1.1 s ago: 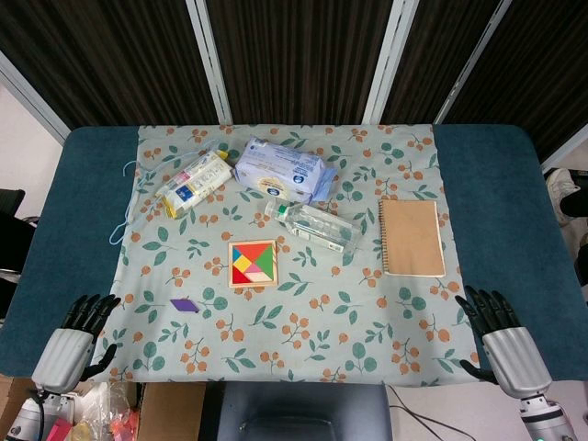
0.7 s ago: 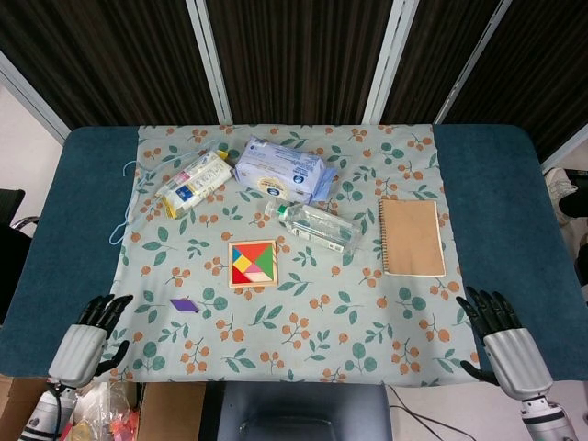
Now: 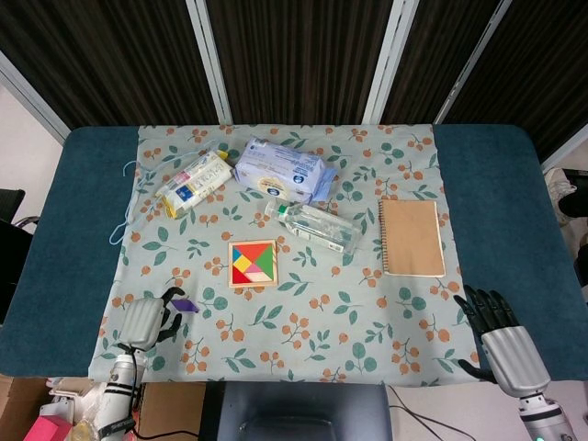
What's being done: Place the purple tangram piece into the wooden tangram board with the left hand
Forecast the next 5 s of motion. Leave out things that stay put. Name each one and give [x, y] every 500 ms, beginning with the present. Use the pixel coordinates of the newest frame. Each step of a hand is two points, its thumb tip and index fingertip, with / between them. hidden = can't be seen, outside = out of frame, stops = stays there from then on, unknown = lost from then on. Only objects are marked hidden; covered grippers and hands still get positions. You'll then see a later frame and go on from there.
purple tangram piece: [185, 305] [184, 305] [187, 302] [207, 291] [241, 279] [260, 275] stops
left robot hand: [179, 315]/[184, 293] [185, 312]/[188, 296] [186, 307]/[188, 296] [206, 296]/[207, 284] [241, 284]/[241, 272] [260, 280]/[260, 268] [261, 282]/[261, 269] [260, 284]/[261, 267] stops

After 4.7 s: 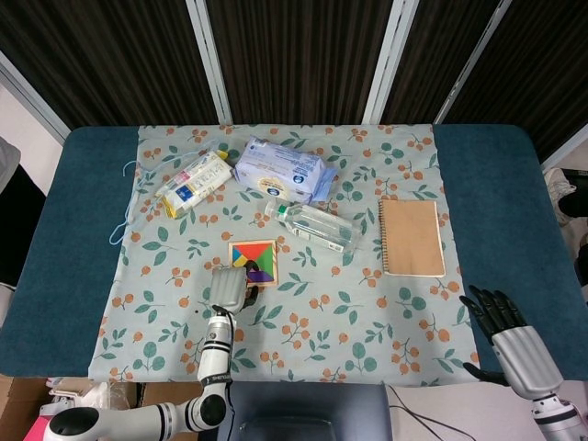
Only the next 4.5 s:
left robot hand: [255, 286]/[257, 270] [262, 289]/[265, 271] [272, 293]/[275, 272] [279, 296]/[283, 274] [272, 295]/[275, 276] [267, 295]/[270, 277] [264, 294]/[267, 277] [262, 293]/[265, 275] [259, 294]/[263, 273] [155, 318]/[153, 278]

